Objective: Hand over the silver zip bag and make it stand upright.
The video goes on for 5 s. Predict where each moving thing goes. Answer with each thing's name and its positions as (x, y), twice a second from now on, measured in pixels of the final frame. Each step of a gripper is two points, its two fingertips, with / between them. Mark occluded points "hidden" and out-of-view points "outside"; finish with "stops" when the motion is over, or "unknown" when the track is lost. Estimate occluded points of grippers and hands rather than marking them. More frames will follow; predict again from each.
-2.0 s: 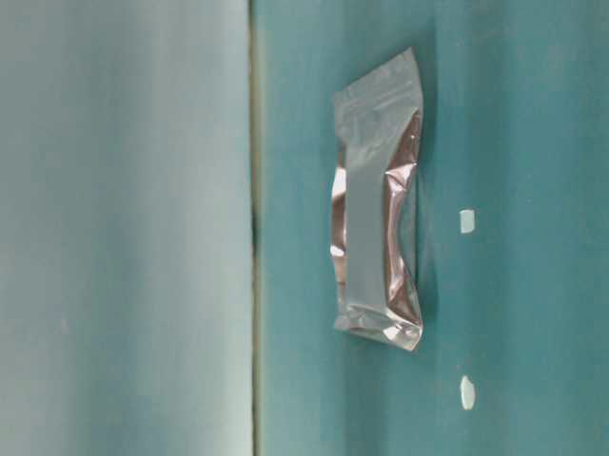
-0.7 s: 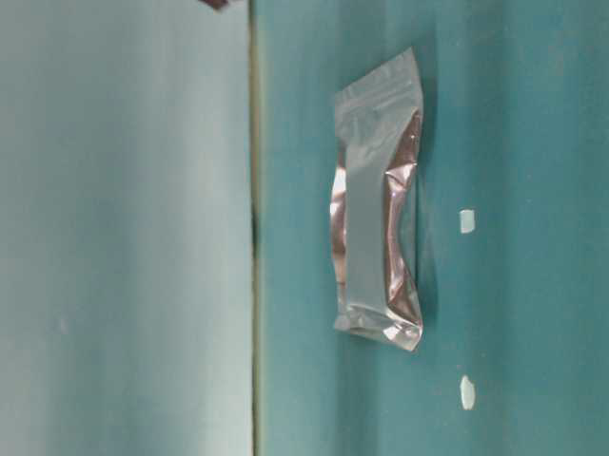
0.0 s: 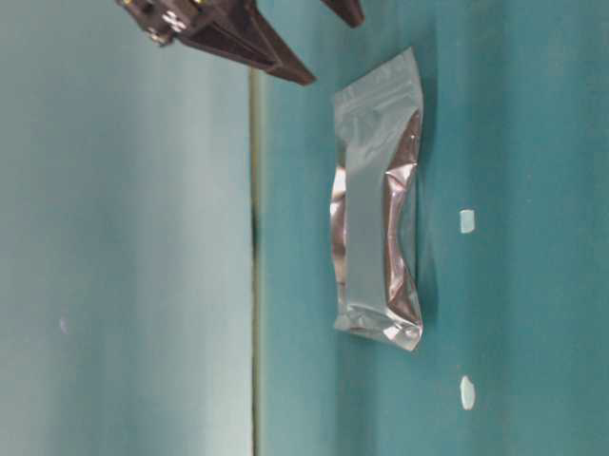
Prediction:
silver zip bag: (377, 207) (377, 207) (377, 207) (377, 218) (373, 228) (348, 227) (307, 184) (266, 141) (254, 128) (271, 168) (287, 207)
left gripper: (311, 81)/(358, 23) (340, 109)/(382, 51) (343, 146)/(372, 86) (353, 165)/(374, 108) (362, 140)/(363, 130) (295, 146)/(296, 137) (233, 134)/(231, 128) (171, 121)/(167, 118) (155, 136)/(149, 134) (177, 178)/(172, 176) (200, 219)/(194, 217)

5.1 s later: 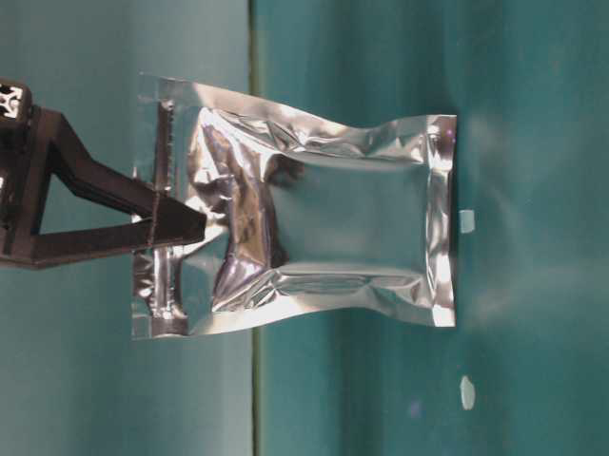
left gripper: (205, 227)/(199, 225) (210, 229)/(204, 227) (215, 231)/(209, 229) (218, 231)/(211, 229) (223, 231)/(216, 229) (226, 231)/(219, 229) (226, 229)/(219, 227) (238, 217)/(215, 218) (264, 187)/(201, 197) (241, 182)/(196, 193) (170, 106)/(144, 125)
right gripper: outside outside (238, 430)/(224, 432) (350, 335)/(324, 336) (382, 252)/(356, 260) (399, 200)/(379, 211) (398, 203)/(387, 211) (399, 204)/(390, 212) (399, 207)/(391, 214) (402, 210)/(393, 216) (403, 211)/(394, 217)

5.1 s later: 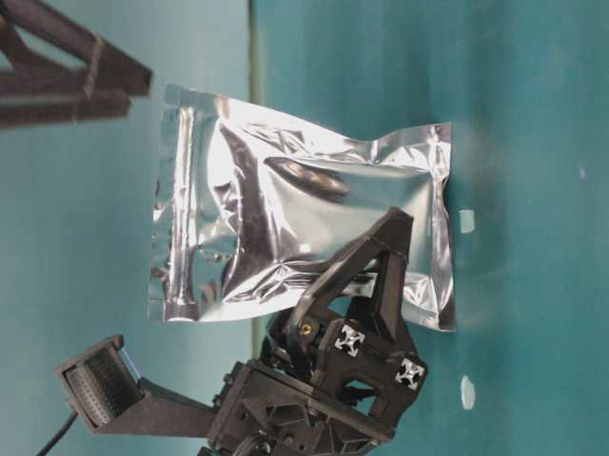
left gripper: (150, 82)/(128, 104) (101, 27)/(90, 57) (79, 12)/(71, 35) (63, 6)/(57, 19) (47, 1)/(43, 3) (50, 0)/(44, 3) (52, 0)/(47, 2) (55, 0)/(50, 1) (60, 0)/(54, 0) (65, 0)/(58, 2) (68, 0)/(62, 2)

